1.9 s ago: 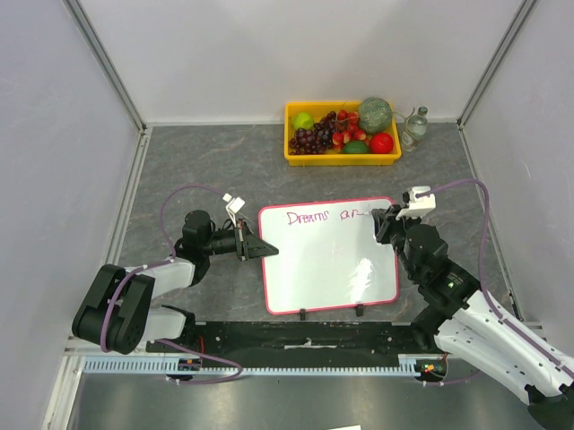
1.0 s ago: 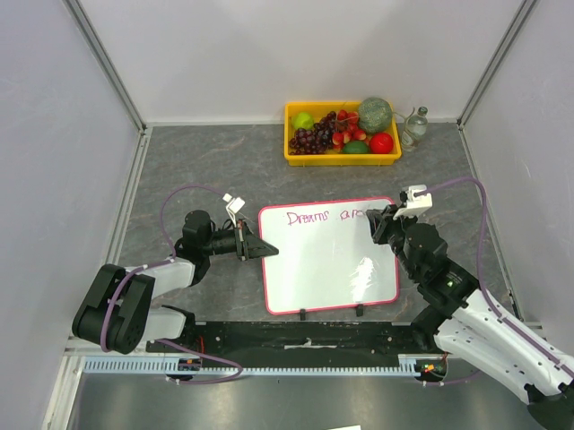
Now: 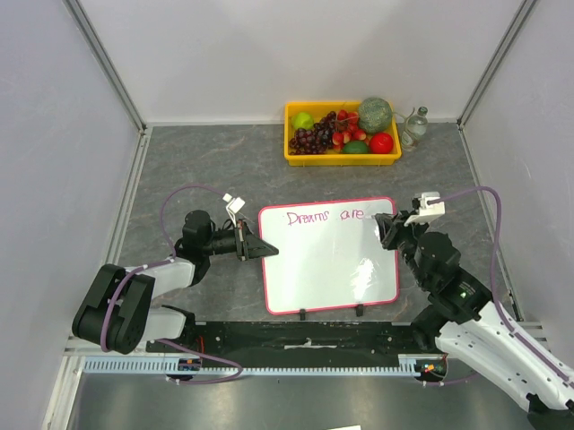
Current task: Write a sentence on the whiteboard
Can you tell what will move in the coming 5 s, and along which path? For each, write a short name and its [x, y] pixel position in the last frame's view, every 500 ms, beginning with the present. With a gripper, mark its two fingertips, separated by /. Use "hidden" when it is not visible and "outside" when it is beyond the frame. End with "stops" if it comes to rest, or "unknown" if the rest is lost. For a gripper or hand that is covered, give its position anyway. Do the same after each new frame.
marker pen: [382, 218] [370, 217] [326, 234] [307, 239] [304, 239] [303, 241] [304, 245] [305, 249] [306, 253] [309, 247] [311, 236]
robot's right gripper: [378, 214]/[381, 214] [365, 215]/[367, 214] [323, 227]/[325, 226] [301, 237]/[303, 236] [300, 234]/[302, 232] [300, 238]/[302, 236] [301, 239]/[303, 238] [300, 244]/[303, 243] [300, 251]/[302, 250] [303, 248]/[306, 246] [306, 231]/[309, 230]

